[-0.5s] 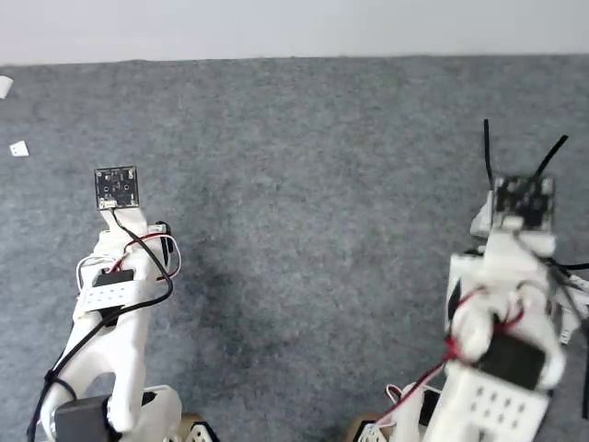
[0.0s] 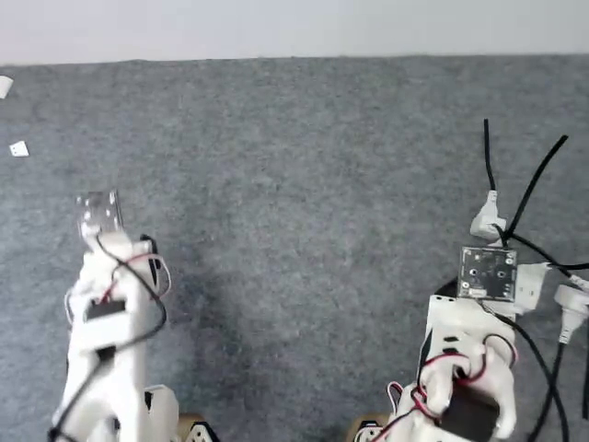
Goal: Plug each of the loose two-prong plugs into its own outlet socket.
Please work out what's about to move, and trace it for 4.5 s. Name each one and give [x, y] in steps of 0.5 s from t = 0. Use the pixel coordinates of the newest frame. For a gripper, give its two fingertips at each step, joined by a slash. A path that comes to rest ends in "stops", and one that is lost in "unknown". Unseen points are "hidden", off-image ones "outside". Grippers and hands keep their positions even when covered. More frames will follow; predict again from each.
left gripper: [137, 260]/[128, 262] [139, 279]/[130, 281] [140, 298]/[131, 300] [142, 313]/[133, 315] stops
right gripper: [465, 320]/[455, 317] [454, 321]/[444, 318] [444, 322]/[434, 320] [435, 322]/[426, 321] stops

